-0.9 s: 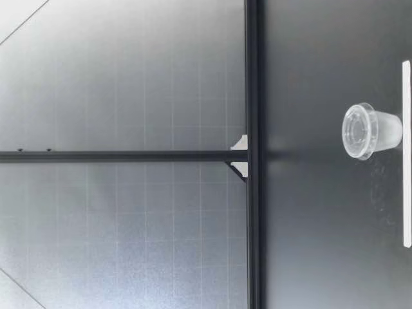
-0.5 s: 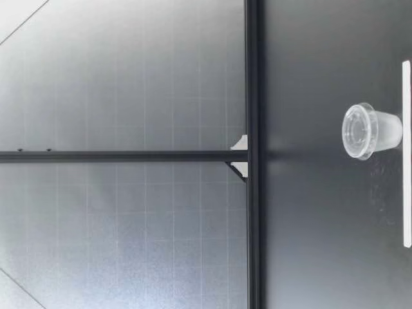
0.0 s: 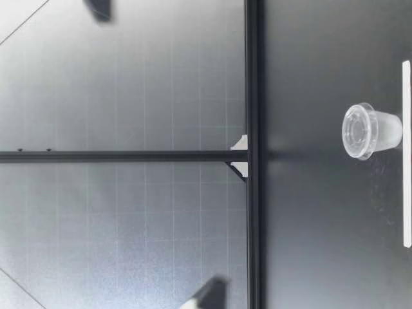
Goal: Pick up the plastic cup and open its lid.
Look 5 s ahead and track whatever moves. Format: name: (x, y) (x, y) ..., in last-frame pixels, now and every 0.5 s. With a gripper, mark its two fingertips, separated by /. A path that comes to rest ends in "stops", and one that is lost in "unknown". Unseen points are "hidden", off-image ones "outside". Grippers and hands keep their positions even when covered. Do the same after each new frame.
clear plastic cup with lid: (372, 131) (372, 131) (372, 131) (372, 131) (372, 130) (364, 132) (372, 127) (377, 126) (376, 132) (302, 144) (198, 155)
robot's left gripper: (212, 284)/(212, 284) (269, 220)/(300, 232) (330, 187)/(373, 192) (345, 162)/(391, 161) (351, 150)/(396, 144) (351, 139)/(393, 133) (364, 133)/(405, 127) (361, 125)/(401, 117) (368, 124)/(392, 119) (300, 143)/(314, 138) (182, 157)/(180, 155)
robot's right gripper: (103, 10)/(103, 10) (222, 86)/(222, 86) (298, 116)/(298, 116) (311, 113)/(311, 113) (322, 110)/(322, 110) (349, 100)/(349, 100) (360, 95)/(360, 95) (355, 103)/(355, 103) (350, 103)/(350, 103) (175, 71)/(175, 71) (170, 57)/(134, 75)

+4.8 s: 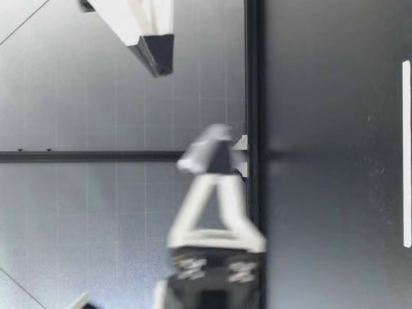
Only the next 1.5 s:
clear plastic cup with lid: (210, 154) (183, 156) (157, 159) (135, 161)
robot's left gripper: (218, 152)/(221, 149) (180, 157)/(177, 155) (151, 158)/(144, 157) (144, 158)/(137, 158)
robot's right gripper: (161, 62)/(158, 64) (194, 67)/(128, 85) (197, 97)/(124, 99) (173, 119)/(101, 116)

